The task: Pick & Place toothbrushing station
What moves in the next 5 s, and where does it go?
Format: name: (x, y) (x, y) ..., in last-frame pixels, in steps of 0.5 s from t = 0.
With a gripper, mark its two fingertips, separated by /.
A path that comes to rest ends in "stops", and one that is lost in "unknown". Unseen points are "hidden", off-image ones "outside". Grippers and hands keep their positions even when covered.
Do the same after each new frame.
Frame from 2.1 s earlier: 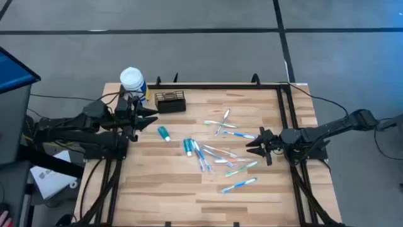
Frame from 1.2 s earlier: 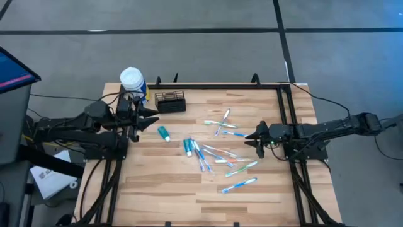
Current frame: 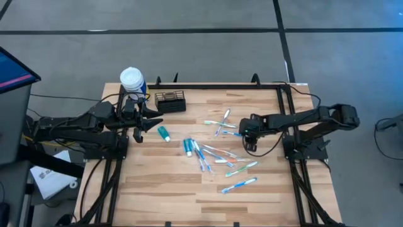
blue and white toothbrush: (239, 134) (239, 134) (238, 134) (236, 133) (226, 128) (217, 124) (213, 121) stops
robot's left gripper: (163, 114)/(163, 119) (163, 114)/(163, 119) (163, 114)/(163, 119) (163, 114)/(163, 119) (164, 114)/(164, 119) (177, 116)/(178, 121) (191, 116)/(192, 121) (199, 115)/(199, 123) (204, 111)/(206, 120) (211, 111)/(212, 121) (211, 111)/(212, 120)
robot's right gripper: (245, 138)/(246, 131) (246, 139)/(247, 132) (246, 135)/(246, 134) (244, 136)/(244, 136) (234, 132)/(234, 132) (222, 129)/(222, 129) stops

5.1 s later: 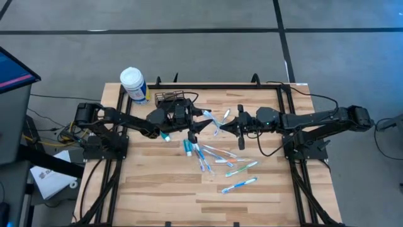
blue and white toothbrush: (213, 120) (213, 121) (213, 122) (209, 120) (200, 115) (191, 109) (184, 102) (179, 93) (171, 87) (163, 86) (158, 87)
robot's left gripper: (211, 111)/(212, 119) (212, 115)/(212, 116) (212, 117)/(212, 117) (208, 118)/(208, 118) (193, 116)/(193, 116) (186, 107)/(186, 107) (183, 97)/(183, 97) (177, 86)/(177, 86) (169, 80)/(169, 80) (162, 79)/(162, 79) (155, 80)/(155, 80)
robot's right gripper: (220, 128)/(220, 128) (220, 128)/(220, 128) (220, 128)/(220, 128) (220, 130)/(220, 125) (220, 131)/(220, 123) (220, 130)/(220, 123) (220, 128)/(220, 121) (220, 122)/(221, 116) (221, 117)/(222, 112) (219, 119)/(220, 113) (216, 116)/(218, 110)

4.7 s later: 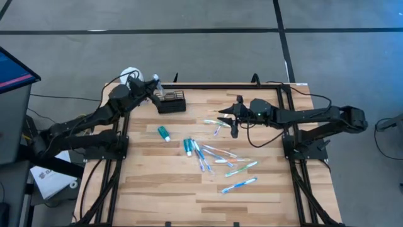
blue and white toothbrush: (160, 86) (156, 88) (156, 86) (159, 88) (161, 90) (160, 94) stops
robot's left gripper: (158, 80)/(158, 80) (155, 82)/(155, 82) (155, 79)/(155, 80) (160, 81)/(160, 81) (163, 85)/(163, 85) (160, 90)/(160, 90) (159, 90)/(160, 91) (159, 90)/(160, 91) (159, 90)/(160, 91) (156, 88)/(160, 91) (152, 84)/(158, 88)

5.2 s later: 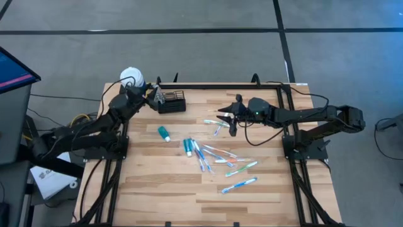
green and white toothbrush: (220, 124) (220, 124) (220, 124) (220, 124) (219, 123) (219, 123) (217, 121) (210, 119) (200, 116) (191, 114) (187, 115)
robot's left gripper: (152, 84)/(158, 88) (164, 97)/(167, 103) (171, 111)/(173, 118) (176, 113)/(178, 120) (176, 113)/(178, 120) (176, 113)/(178, 120) (176, 113)/(178, 120) (176, 113)/(178, 120) (176, 113)/(178, 120) (174, 109)/(176, 116) (184, 110)/(186, 118)
robot's right gripper: (216, 116)/(218, 111) (219, 120)/(220, 116) (228, 123)/(229, 119) (231, 126)/(232, 121) (232, 130)/(233, 124) (232, 128)/(232, 127) (230, 127)/(231, 126) (220, 123)/(220, 123) (207, 119)/(207, 119) (201, 122)/(201, 121) (200, 123)/(200, 122)

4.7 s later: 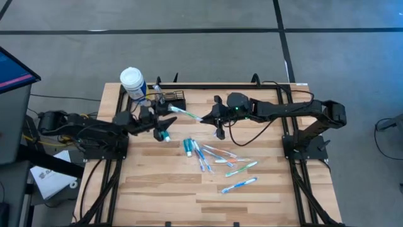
green and white toothbrush: (187, 113) (186, 117) (186, 117) (186, 117) (184, 118) (182, 119) (181, 120) (172, 113) (165, 106) (161, 101) (156, 96)
robot's left gripper: (176, 110)/(177, 117) (189, 110)/(191, 118) (191, 113)/(192, 122) (191, 115)/(191, 122) (191, 120)/(191, 120) (190, 119)/(190, 120) (185, 117)/(185, 118) (177, 111)/(177, 112) (170, 103)/(171, 103) (164, 96)/(165, 96) (159, 91)/(159, 91)
robot's right gripper: (200, 121)/(200, 121) (200, 125)/(200, 124) (200, 125)/(200, 124) (199, 124)/(199, 124) (199, 125)/(199, 124) (200, 126)/(199, 122) (200, 126)/(200, 120) (201, 129)/(201, 122) (201, 132)/(201, 126) (199, 134)/(199, 129) (198, 134)/(198, 128)

